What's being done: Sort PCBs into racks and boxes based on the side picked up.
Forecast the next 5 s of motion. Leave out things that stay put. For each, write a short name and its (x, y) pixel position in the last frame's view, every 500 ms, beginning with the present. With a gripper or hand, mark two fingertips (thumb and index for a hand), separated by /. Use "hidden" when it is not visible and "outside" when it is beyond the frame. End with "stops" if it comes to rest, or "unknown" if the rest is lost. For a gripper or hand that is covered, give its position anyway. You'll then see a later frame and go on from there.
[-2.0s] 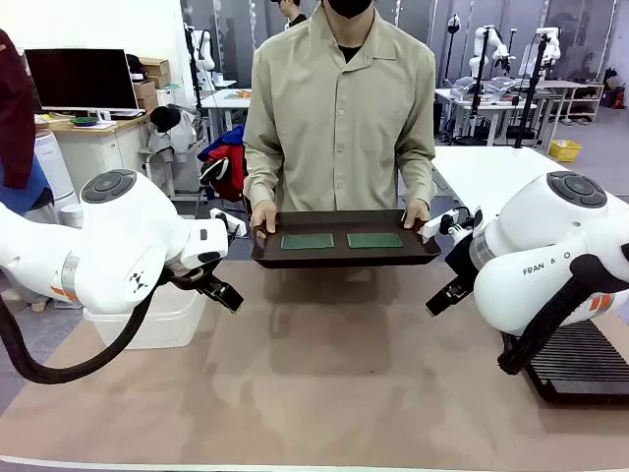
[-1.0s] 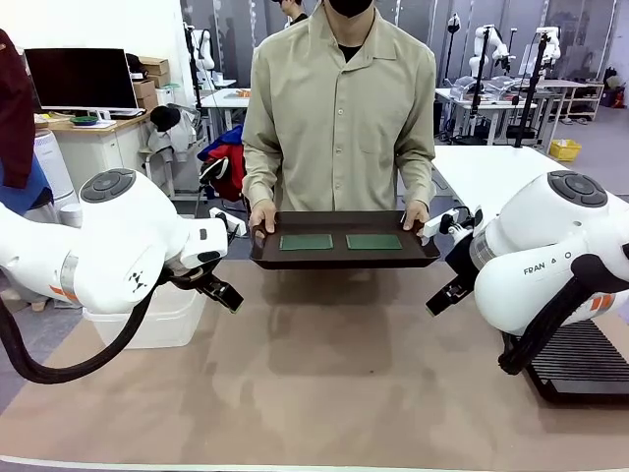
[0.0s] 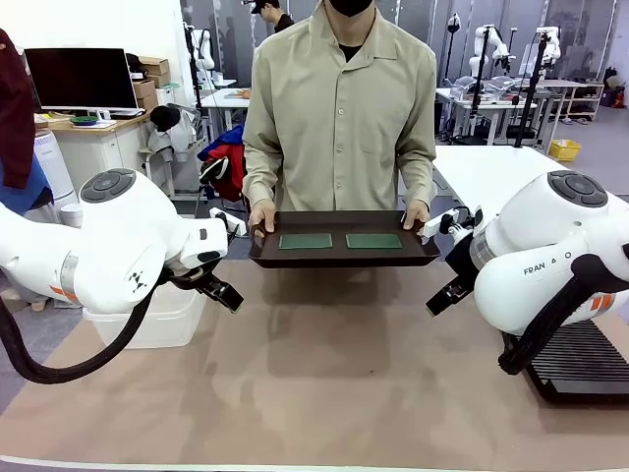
hand on the right: (406, 228)/(420, 234) (407, 228)/(420, 234) (406, 227)/(420, 234) (406, 226)/(420, 232) (406, 226)/(420, 232) (406, 225)/(419, 232) (405, 225)/(419, 231) (405, 225)/(420, 231) (406, 225)/(420, 231) (380, 210)/(394, 220) (367, 216)/(373, 229)
robot's left gripper: (234, 310)/(203, 291) (242, 317)/(213, 296) (232, 299)/(212, 274) (225, 278)/(209, 253) (226, 276)/(211, 252) (225, 229)/(214, 213) (223, 213)/(209, 194) (223, 208)/(206, 188) stops
robot's right gripper: (462, 292)/(432, 313) (446, 298)/(417, 317) (450, 271)/(426, 283) (470, 235)/(449, 247) (467, 233)/(448, 246) (475, 190)/(462, 201) (487, 167)/(472, 177) (490, 158)/(472, 171) stops

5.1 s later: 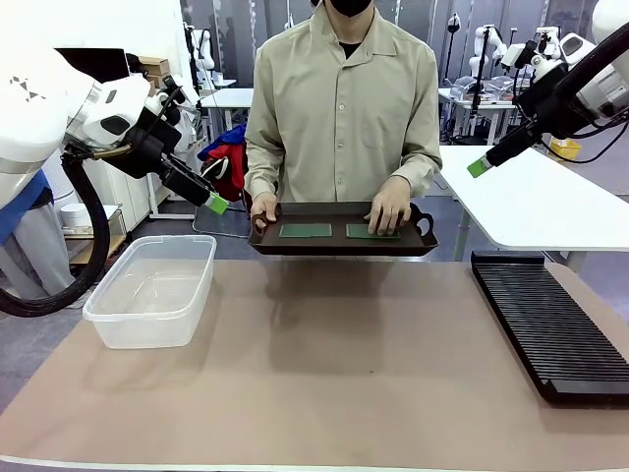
dark brown tray: (342, 229) (339, 233) (323, 233) (306, 234) (290, 234) (299, 235) (309, 235) (317, 236) (320, 238) stops
green circuit board: (372, 231) (370, 236) (386, 214) (402, 193) (418, 171) (424, 178) (430, 185) (436, 191) (441, 190) stops
green circuit board: (306, 230) (303, 234) (287, 234) (272, 235) (257, 235) (265, 235) (274, 236) (282, 236) stops
hand on the left: (272, 221)/(261, 226) (270, 222)/(258, 229) (255, 223)/(243, 229) (240, 224)/(228, 230) (225, 224)/(213, 230) (235, 224)/(223, 230) (244, 224)/(232, 229) (252, 224)/(240, 229) stops
hand on the right: (366, 218)/(371, 232) (366, 226)/(368, 237) (383, 206)/(386, 218) (400, 186)/(404, 198) (418, 166)/(423, 179) (424, 173)/(430, 185) (430, 179)/(437, 190) (436, 184)/(443, 195) (442, 183)/(446, 195) stops
robot's right gripper: (490, 160)/(472, 172) (490, 160)/(472, 172) (490, 160)/(472, 172) (490, 160)/(472, 172) (490, 160)/(472, 172) (490, 160)/(472, 172) (494, 157)/(473, 161) (502, 167)/(480, 147) (505, 179)/(493, 143) (506, 193)/(494, 156) (504, 195)/(493, 156)

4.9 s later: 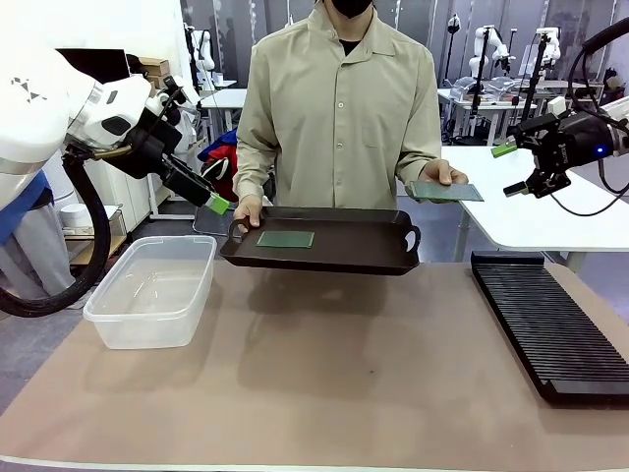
robot's right gripper: (505, 193)/(494, 156) (496, 206)/(489, 163) (483, 205)/(482, 161) (480, 205)/(481, 162) (480, 207)/(480, 163) (468, 215)/(470, 172) (465, 196)/(470, 169) (467, 192)/(472, 170) (468, 187)/(468, 186) stops

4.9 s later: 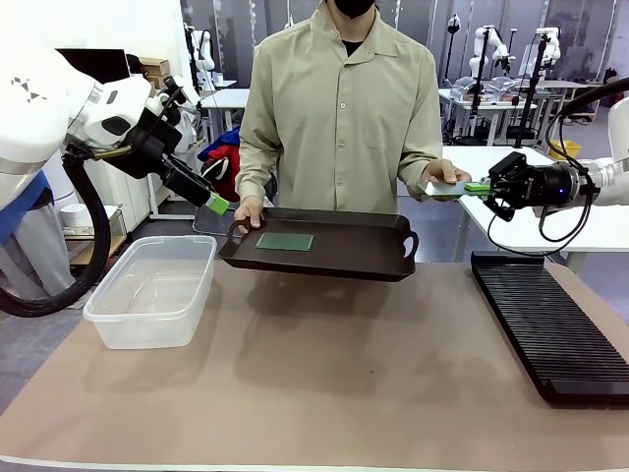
dark brown tray: (318, 244) (320, 243) (318, 243) (313, 243) (320, 239) (329, 235) (336, 237) (339, 239) stops
green circuit board: (453, 188) (453, 188) (453, 188) (453, 188) (453, 188) (466, 181) (499, 165) (521, 157) (525, 155) (553, 167) (577, 187)
green circuit board: (285, 242) (286, 241) (284, 241) (275, 243) (282, 239) (291, 236) (297, 238) (299, 240) stops
hand on the left: (257, 227)/(245, 232) (258, 227)/(246, 232) (255, 227)/(244, 232) (241, 229)/(229, 234) (246, 228)/(235, 233) (255, 225)/(244, 231) (261, 226)/(250, 232) stops
hand on the right: (451, 182)/(453, 194) (451, 182)/(453, 194) (442, 208)/(445, 232) (390, 230)/(396, 241) (394, 220)/(402, 235) (404, 217)/(411, 231) (413, 220)/(419, 234) (417, 222)/(422, 236) stops
robot's right gripper: (468, 191)/(468, 190) (468, 191)/(468, 190) (468, 191)/(468, 190) (468, 191)/(468, 190) (468, 191)/(468, 190) (485, 184)/(485, 183) (516, 169)/(517, 168) (542, 162)/(542, 162) (539, 162)/(539, 162) (568, 172)/(568, 172) (589, 192)/(590, 192)

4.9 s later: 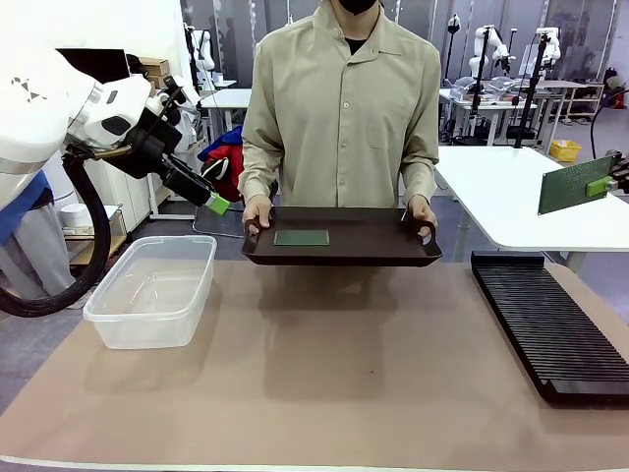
green circuit board: (576, 185) (582, 197) (587, 206) (583, 210) (576, 225) (577, 235) (578, 237) (573, 244) (563, 256) (551, 267) (541, 272)
robot's right gripper: (588, 189)/(588, 190) (598, 205)/(598, 206) (601, 210)/(602, 210) (595, 214)/(596, 215) (589, 229)/(590, 230) (590, 240)/(590, 241) (591, 241)/(592, 242) (588, 246)/(588, 247) (576, 262)/(577, 263) (564, 273)/(565, 273) (553, 278)/(553, 278)

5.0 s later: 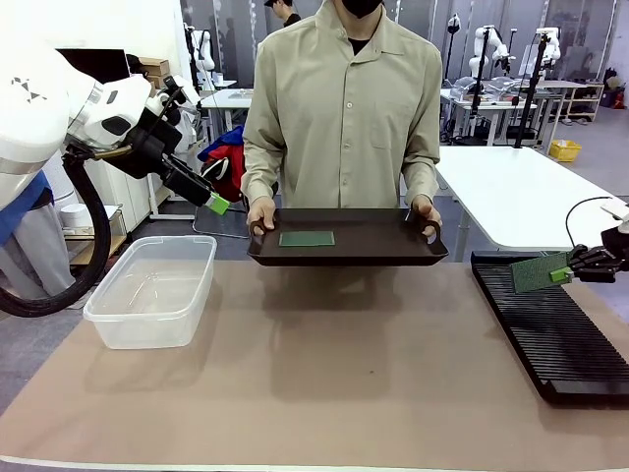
robot's right gripper: (553, 278)/(553, 278) (548, 283)/(548, 283) (547, 283)/(547, 283) (545, 283)/(546, 284) (546, 284)/(546, 285) (546, 284)/(547, 284) (544, 281)/(551, 288) (544, 275)/(561, 291) (548, 260)/(567, 279) (551, 247)/(568, 266) (551, 249)/(567, 268)

